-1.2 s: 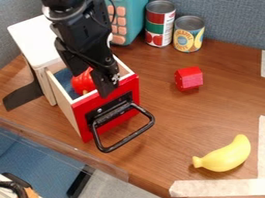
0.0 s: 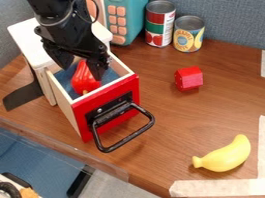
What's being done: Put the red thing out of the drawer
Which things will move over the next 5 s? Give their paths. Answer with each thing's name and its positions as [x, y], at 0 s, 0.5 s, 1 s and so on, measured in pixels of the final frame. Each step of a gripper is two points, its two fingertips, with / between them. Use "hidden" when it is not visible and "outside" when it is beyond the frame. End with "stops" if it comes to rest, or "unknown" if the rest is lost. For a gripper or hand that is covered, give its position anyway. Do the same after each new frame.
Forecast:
red bell pepper: [86, 77] [86, 77] [86, 77] [86, 78] [85, 78] [85, 78] [89, 74] [110, 77] [142, 87] [170, 91] [199, 94]
black robot gripper: [65, 69]/[99, 80] [58, 67]/[92, 75] [55, 72]/[90, 76] [56, 76]/[90, 79] [60, 78]/[95, 80] [65, 78]/[99, 80] [71, 73]/[102, 76] [92, 74]/[125, 81] [123, 81]/[159, 94] [153, 84]/[187, 98] [183, 87]/[215, 103]

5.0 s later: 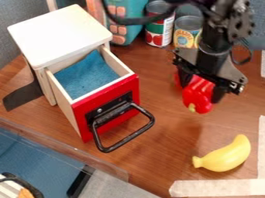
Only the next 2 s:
red bell pepper: [199, 94] [202, 105] [204, 111] [206, 113] [207, 115]
black robot gripper: [183, 87]/[215, 103] [187, 97]/[216, 113] [190, 102]/[217, 119] [186, 93]/[218, 110] [182, 83]/[219, 101]

